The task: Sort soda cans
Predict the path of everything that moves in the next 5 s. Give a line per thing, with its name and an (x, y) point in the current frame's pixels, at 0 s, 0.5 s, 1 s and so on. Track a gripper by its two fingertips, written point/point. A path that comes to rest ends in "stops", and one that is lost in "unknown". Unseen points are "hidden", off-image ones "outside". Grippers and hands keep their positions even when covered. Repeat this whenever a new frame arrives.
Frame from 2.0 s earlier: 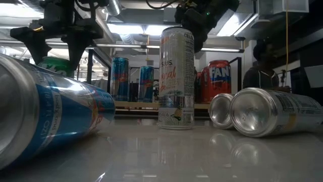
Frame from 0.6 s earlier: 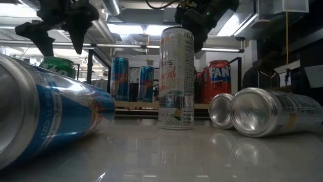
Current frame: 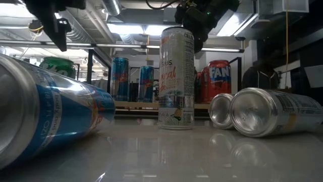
green Sprite can: (57, 90) (57, 90) (58, 90) (59, 90) (62, 91) (69, 92) (75, 93) (75, 93) (78, 92) (82, 92) (87, 91)
robot's left gripper: (64, 51)/(55, 36) (63, 53)/(43, 46) (59, 72)/(36, 68) (59, 82)/(39, 79) (58, 84)/(52, 79) (56, 84)/(65, 78) (55, 83)/(63, 78) (38, 78)/(44, 77) (62, 78)/(69, 77) (68, 73)/(73, 67) (63, 74)/(67, 69)

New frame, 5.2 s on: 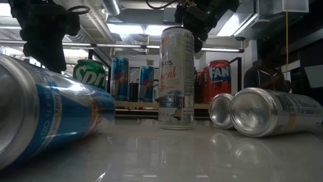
green Sprite can: (89, 91) (89, 91) (89, 91) (89, 91) (92, 91) (104, 90) (112, 90) (114, 91) (121, 92) stops
robot's left gripper: (60, 76)/(64, 71) (61, 76)/(65, 71) (63, 75)/(66, 71) (63, 75)/(67, 71) (74, 73)/(80, 69) (87, 81)/(94, 77) (98, 76)/(105, 71) stops
robot's right gripper: (174, 48)/(177, 58) (174, 47)/(177, 58) (152, 3)/(153, 26) outside (111, 3)/(115, 24) (107, 27)/(113, 43) (110, 39)/(115, 55) (104, 51)/(111, 62) (105, 57)/(112, 67) (110, 51)/(111, 58) (116, 54)/(115, 58)

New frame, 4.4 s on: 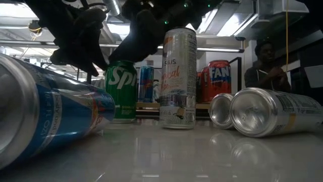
green Sprite can: (121, 92) (121, 92) (121, 92) (121, 92) (121, 92) (121, 92) (125, 82) (142, 60) (165, 57) (179, 69) (183, 76)
white Celsius can: (179, 78) (181, 79) (184, 79) (185, 79) (185, 79) (185, 79) (185, 79) (178, 79) (173, 79) stops
robot's left gripper: (98, 76)/(106, 70) (98, 76)/(106, 70) (98, 76)/(106, 70) (98, 76)/(106, 70) (98, 76)/(106, 70) (98, 77)/(105, 71) (88, 81)/(94, 76) stops
robot's right gripper: (109, 55)/(112, 63) (113, 50)/(112, 55) (121, 63)/(117, 65) (120, 68)/(116, 69) (120, 75)/(115, 76) (118, 75)/(115, 75) (122, 71)/(120, 74) (138, 40)/(135, 45) (170, 35)/(168, 40) (177, 58)/(177, 60) (180, 69)/(180, 69)

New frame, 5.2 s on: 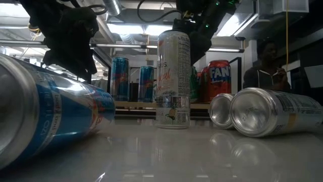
robot's left gripper: (89, 80)/(95, 74) (89, 79)/(95, 74) (92, 78)/(99, 71) (109, 66)/(117, 59) (109, 66)/(117, 59) (109, 66)/(117, 59) (109, 66)/(117, 59) (110, 65)/(118, 57) (137, 49)/(144, 41) (152, 55)/(159, 47) (158, 42)/(163, 32)
robot's right gripper: (180, 70)/(180, 69) (181, 71)/(181, 70) (181, 71)/(181, 70) (181, 71)/(181, 70) (181, 71)/(181, 70) (181, 72)/(181, 70) (181, 71)/(180, 70) (174, 60)/(175, 60) (193, 38)/(191, 42) (197, 37)/(195, 42) (197, 26)/(191, 39)

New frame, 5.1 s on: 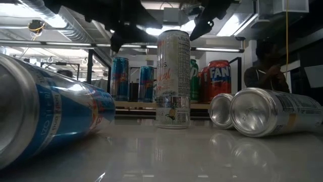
robot's left gripper: (158, 40)/(162, 29) (150, 36)/(152, 22) (141, 35)/(140, 18) (135, 43)/(134, 27) (134, 46)/(132, 33) (133, 48)/(131, 35) stops
robot's right gripper: (198, 24)/(191, 38) (199, 10)/(191, 32) outside/(180, 10) outside/(177, 13) (147, 11)/(174, 31) (144, 24)/(173, 42) (147, 30)/(176, 45) (148, 32)/(177, 48) (148, 40)/(177, 54) (148, 52)/(176, 64) (152, 55)/(170, 62)

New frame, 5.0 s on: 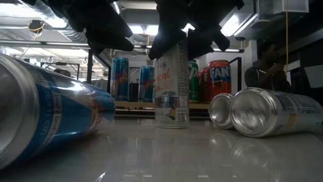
white Celsius can: (172, 79) (168, 68) (163, 66) (158, 66) (154, 68) (154, 73) (155, 75) stops
robot's left gripper: (133, 49)/(131, 36) (117, 67)/(114, 58) (117, 70)/(114, 62) (122, 68)/(122, 62) (123, 67)/(124, 62) (126, 67)/(128, 62) stops
robot's right gripper: (152, 55)/(170, 62) (152, 45)/(167, 52) (135, 30)/(145, 38) (144, 45)/(147, 51) (148, 51)/(147, 56) (147, 53)/(146, 58) (149, 57)/(148, 62) (149, 60)/(149, 64) (148, 59)/(149, 64) (146, 48)/(148, 53) (151, 46)/(153, 53)

